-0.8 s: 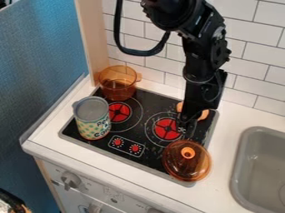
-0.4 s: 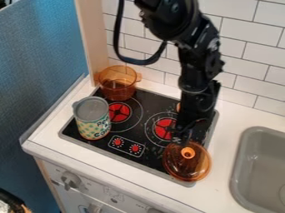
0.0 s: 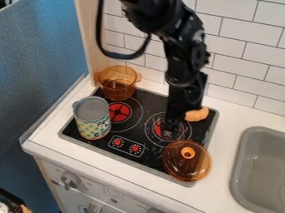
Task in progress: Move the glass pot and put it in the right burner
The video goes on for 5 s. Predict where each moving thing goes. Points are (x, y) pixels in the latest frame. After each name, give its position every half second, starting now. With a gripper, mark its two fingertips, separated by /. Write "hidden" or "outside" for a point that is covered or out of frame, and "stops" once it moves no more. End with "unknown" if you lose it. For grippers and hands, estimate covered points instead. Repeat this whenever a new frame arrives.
orange glass pot: (118, 83) (118, 83) (118, 83) (118, 82) (118, 82) (118, 80) (122, 82) (139, 90) (153, 114) (151, 126) (149, 125)
black robot gripper: (166, 139)/(174, 125) (148, 118)/(153, 105) (131, 98)/(133, 85) (123, 92)/(123, 80) (122, 96)/(121, 86) (123, 97)/(121, 91) (130, 101)/(127, 94) (141, 113)/(141, 105) (149, 145)/(151, 135) (146, 158)/(149, 147) (145, 157)/(148, 147)

